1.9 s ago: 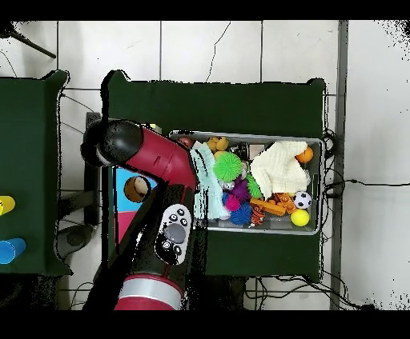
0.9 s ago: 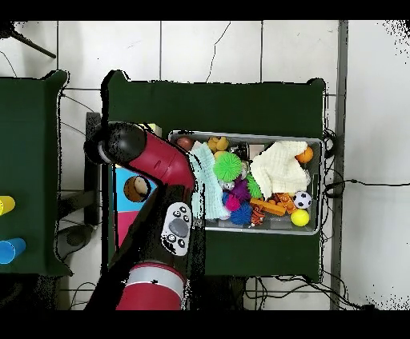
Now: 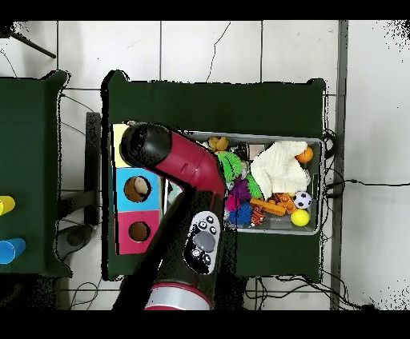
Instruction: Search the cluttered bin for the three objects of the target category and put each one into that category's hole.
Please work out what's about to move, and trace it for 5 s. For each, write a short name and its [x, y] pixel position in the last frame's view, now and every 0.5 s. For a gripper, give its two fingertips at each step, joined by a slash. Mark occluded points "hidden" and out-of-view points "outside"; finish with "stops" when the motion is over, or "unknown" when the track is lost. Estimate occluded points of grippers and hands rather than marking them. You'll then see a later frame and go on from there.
gripper: [157, 144]/[157, 144] [179, 129]/[179, 129] [167, 141]/[167, 141] [160, 156]/[160, 156] [151, 152]/[151, 152] [141, 145]/[141, 145] [146, 146]/[146, 146] [150, 142]/[150, 142] [141, 142]/[141, 142] [149, 146]/[149, 146] [140, 141]/[140, 141]

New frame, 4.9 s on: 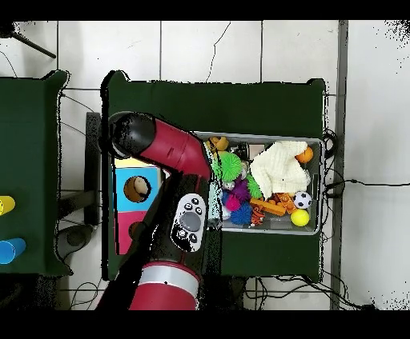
gripper: [141, 141]/[141, 141] [138, 141]/[138, 141] [144, 140]/[144, 140] [153, 142]/[153, 142] [156, 150]/[156, 150] [161, 165]/[161, 165] [142, 157]/[142, 157] [120, 145]/[120, 145] [126, 141]/[126, 141] [136, 147]/[136, 147] [144, 148]/[144, 148]

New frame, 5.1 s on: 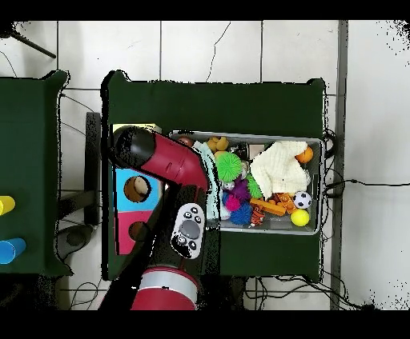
gripper: [144, 148]/[144, 148] [141, 152]/[141, 152] [139, 152]/[139, 152] [137, 153]/[137, 153] [160, 139]/[160, 139] [207, 138]/[207, 138] [239, 135]/[239, 135] [265, 131]/[265, 131] [278, 130]/[278, 130] [290, 121]/[290, 121] [289, 112]/[297, 120]

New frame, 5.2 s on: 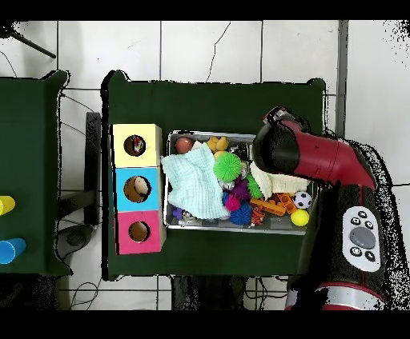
gripper: [287, 110]/[298, 120] [285, 110]/[295, 119] [285, 113]/[293, 123] [269, 138]/[277, 147] [266, 140]/[275, 149] [265, 134]/[275, 143] [261, 141]/[270, 149] [260, 148]/[270, 156] [279, 155]/[279, 155] [287, 152]/[287, 152] [286, 156]/[286, 156]

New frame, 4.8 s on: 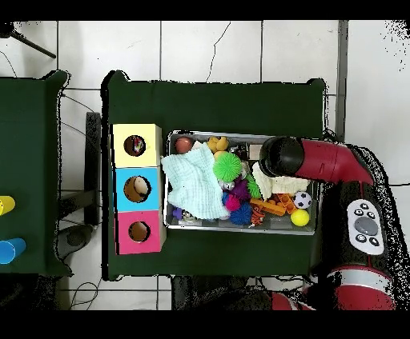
cream knitted cloth: [279, 170] [279, 170] [279, 170] [279, 170] [279, 170] [280, 170] [283, 169] [284, 168] [279, 166] [263, 157] [253, 154]
gripper: [287, 152]/[287, 152] [284, 160]/[284, 160] [284, 165]/[284, 165] [283, 155]/[292, 164] [286, 149]/[295, 158] [290, 146]/[298, 155] [296, 143]/[303, 152] [294, 144]/[294, 144] [283, 142]/[283, 142] [259, 139]/[259, 139] [252, 144]/[252, 144]

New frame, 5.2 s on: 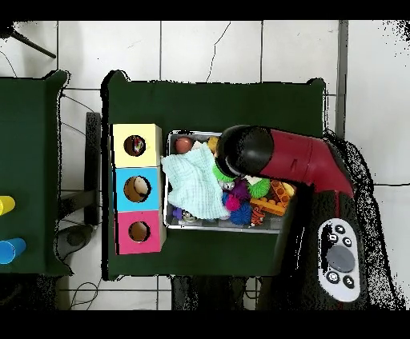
cream knitted cloth: [251, 155] [249, 166] [252, 168] [266, 168] [275, 169] [284, 170] [288, 169] stops
gripper: [253, 148]/[253, 148] [249, 168]/[249, 168] [259, 175]/[259, 175] [290, 170]/[290, 170] [304, 168]/[304, 168] [312, 165]/[322, 176] [317, 163]/[327, 175] [310, 150]/[320, 162] [274, 142]/[284, 154] [247, 133]/[256, 145] [230, 144]/[238, 157]

